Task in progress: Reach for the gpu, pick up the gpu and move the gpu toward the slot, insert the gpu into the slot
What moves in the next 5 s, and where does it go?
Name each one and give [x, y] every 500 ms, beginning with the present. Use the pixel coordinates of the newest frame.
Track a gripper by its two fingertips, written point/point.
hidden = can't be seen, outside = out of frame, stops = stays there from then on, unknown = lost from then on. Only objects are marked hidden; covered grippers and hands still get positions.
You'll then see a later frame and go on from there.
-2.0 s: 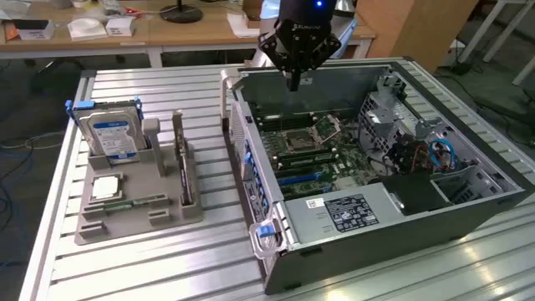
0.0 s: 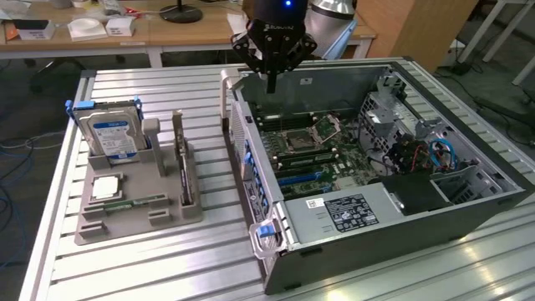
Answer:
gripper: [269, 92]/[269, 92] [264, 93]/[263, 93] [259, 93]/[259, 93] [251, 94]/[251, 94] [240, 96]/[240, 96] [231, 97]/[231, 97] [224, 98]/[224, 98] [215, 100]/[214, 100] [203, 101]/[203, 101] [192, 103]/[192, 103] [181, 105]/[180, 105]

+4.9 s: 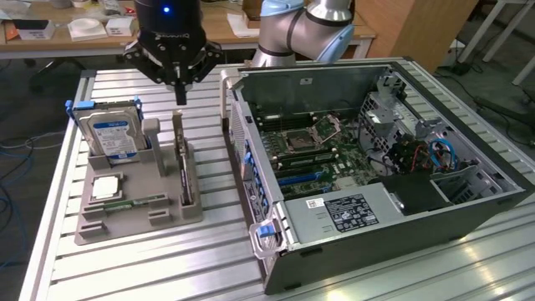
gripper: [183, 104]/[183, 104] [172, 106]/[172, 106] [161, 108]/[161, 108] [156, 109]/[156, 109] [156, 109]/[156, 109] [157, 109]/[156, 109] [162, 108]/[151, 109] [168, 108]/[143, 109] [170, 108]/[140, 111] [170, 112]/[141, 115] [172, 119]/[142, 123]

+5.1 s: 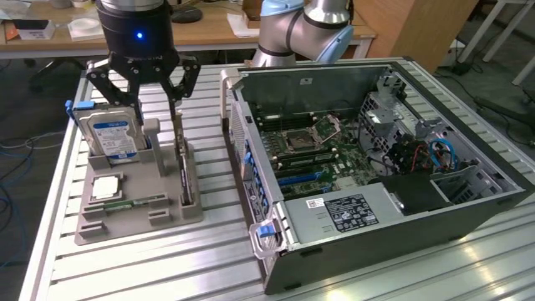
gripper: [172, 120]/[143, 124] [175, 124]/[147, 128] [177, 127]/[149, 131] [179, 131]/[151, 134] [181, 135]/[154, 138] [182, 139]/[155, 142] [186, 144]/[159, 147] [188, 148]/[162, 151] [190, 153]/[165, 156] [192, 157]/[167, 160] [194, 162]/[169, 165]

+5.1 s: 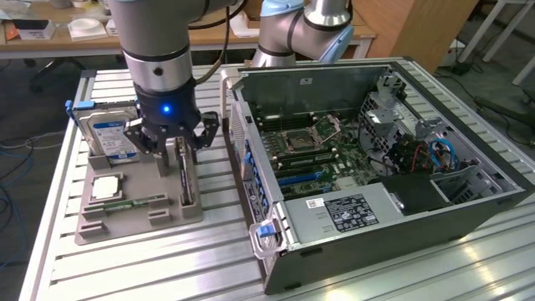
gripper: [194, 163]/[169, 166] [196, 167]/[171, 170] [197, 171]/[172, 174] [198, 174]/[173, 177] [197, 173]/[174, 176] [196, 168]/[173, 171] [196, 168]/[173, 171] [196, 168]/[173, 171] [196, 168]/[173, 171] [191, 169]/[179, 171] [190, 169]/[181, 170]

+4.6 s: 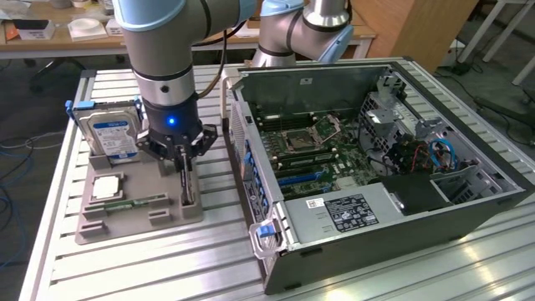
graphics card: [184, 166] [184, 165] [185, 165] [184, 163] [183, 160] [182, 157] [182, 153] [180, 149] [179, 142] [178, 135] [176, 126]
gripper: [191, 169]/[179, 171] [190, 169]/[181, 171] [189, 169]/[181, 170] [189, 167]/[180, 168] [188, 163]/[179, 164] [188, 160]/[178, 161] [187, 157]/[178, 158] [187, 152]/[177, 154] [185, 145]/[176, 146] [184, 136]/[174, 137] [182, 126]/[172, 127]

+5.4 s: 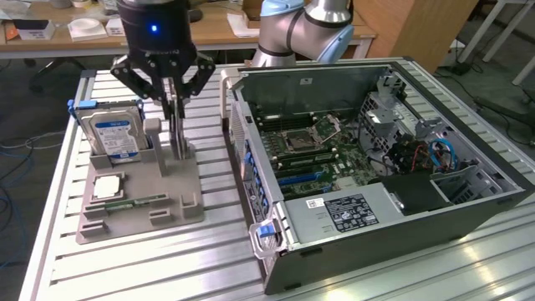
graphics card: [176, 119] [173, 107] [171, 94] [169, 82] [168, 69] [167, 61] [166, 55] [177, 54] [188, 52] [198, 50] [205, 49]
gripper: [181, 117]/[170, 118] [179, 106]/[168, 107] [177, 94]/[166, 95] [176, 81]/[163, 82] [174, 69]/[161, 69] [173, 59]/[159, 59] [173, 55]/[160, 56] [181, 55]/[168, 55] [192, 53]/[180, 54] [203, 52]/[191, 53] [214, 51]/[202, 51]

